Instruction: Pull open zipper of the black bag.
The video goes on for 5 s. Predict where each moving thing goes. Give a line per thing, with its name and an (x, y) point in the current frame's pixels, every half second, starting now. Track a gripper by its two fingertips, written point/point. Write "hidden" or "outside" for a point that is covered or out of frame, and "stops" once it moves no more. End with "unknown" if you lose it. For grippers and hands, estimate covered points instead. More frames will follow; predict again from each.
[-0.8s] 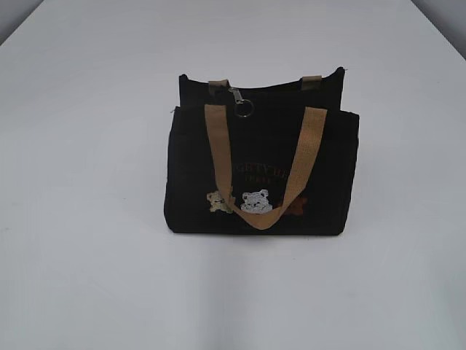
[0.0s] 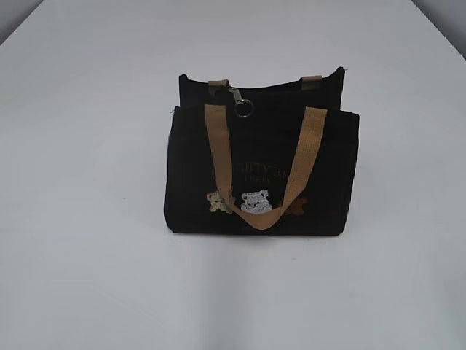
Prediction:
robot's left gripper: outside outside (103, 137)/(117, 154) (172, 136)/(184, 152) (199, 146)/(201, 149) (199, 146)/(201, 149) (199, 146)/(201, 149) (180, 143)/(195, 155) (99, 117)/(116, 118) outside outside
robot's right gripper: outside outside outside outside (376, 92)/(399, 79) (245, 104)/(255, 86) (301, 67)/(301, 67) (365, 92)/(388, 89) outside outside outside

